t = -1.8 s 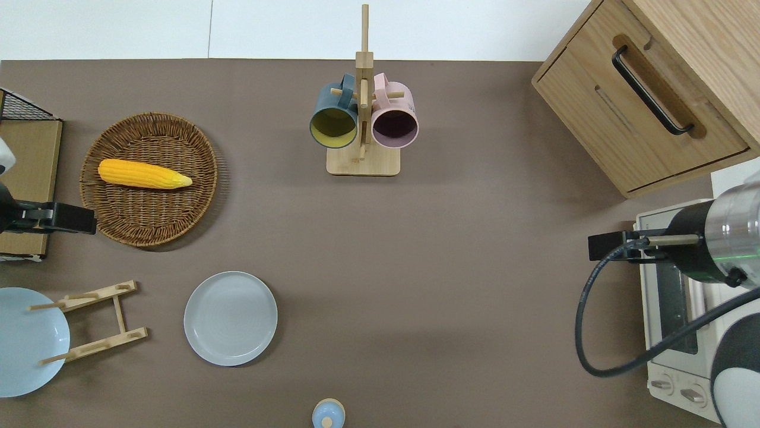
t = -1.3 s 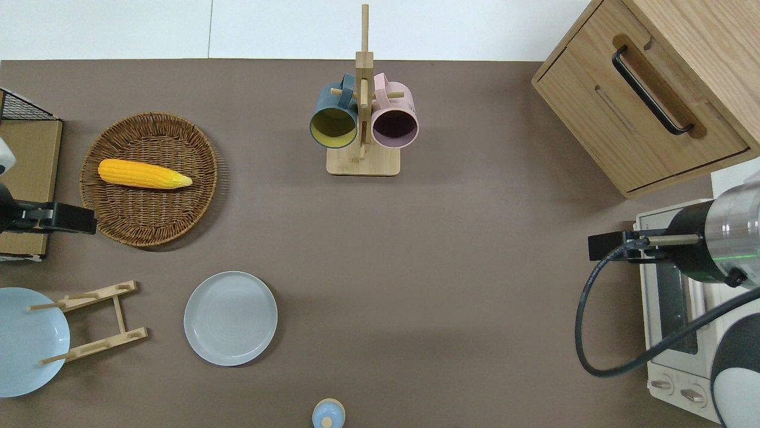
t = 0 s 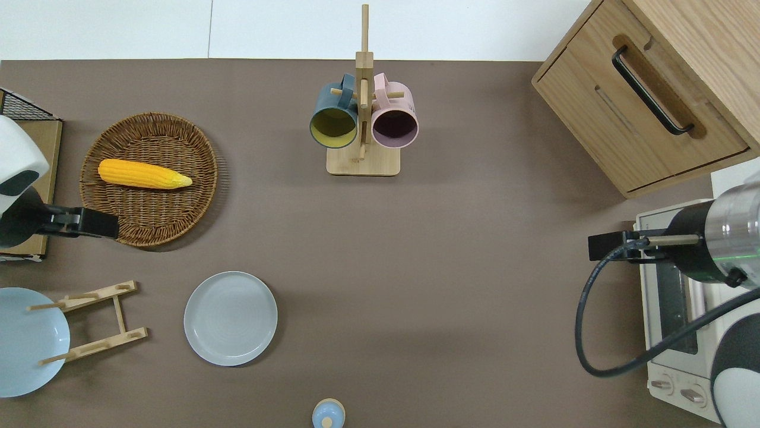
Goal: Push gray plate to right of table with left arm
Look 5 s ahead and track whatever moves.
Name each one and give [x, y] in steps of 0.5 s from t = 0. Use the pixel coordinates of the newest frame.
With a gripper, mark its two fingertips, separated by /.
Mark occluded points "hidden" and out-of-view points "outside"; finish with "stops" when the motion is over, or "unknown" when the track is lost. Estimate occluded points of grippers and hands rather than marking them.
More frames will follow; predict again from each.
gray plate: [230, 317] [230, 317] [230, 317] [230, 317] [230, 317] [230, 317] [231, 317] [235, 318] [246, 319] [273, 319] [304, 320]
robot's left gripper: [115, 231]/[51, 228] [141, 263]/[87, 263] [170, 282]/[123, 283] [186, 311]/[140, 312] [197, 326]/[155, 327] [199, 326]/[171, 327] [198, 324]/[183, 325] [195, 324]/[191, 324] [207, 323]/[204, 324] [232, 325]/[229, 326] [262, 327]/[259, 327]

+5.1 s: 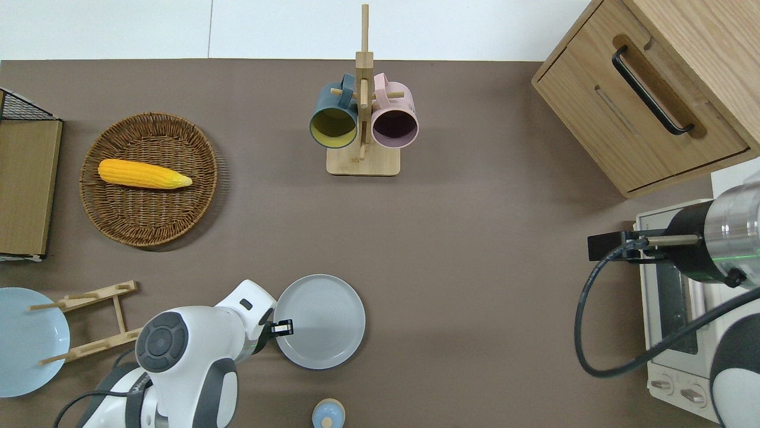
gray plate: [319, 321] [345, 323] [382, 328] [409, 321] [434, 313] [445, 309] stops
robot's left gripper: [277, 329]/[274, 330] [303, 333]/[300, 333] [341, 337]/[338, 338] [369, 330]/[367, 330] [396, 320]/[394, 320] [412, 314]/[394, 317] [416, 298]/[377, 307] [367, 275]/[326, 284] [256, 236]/[208, 240] [154, 218]/[93, 223] [127, 230]/[61, 237]

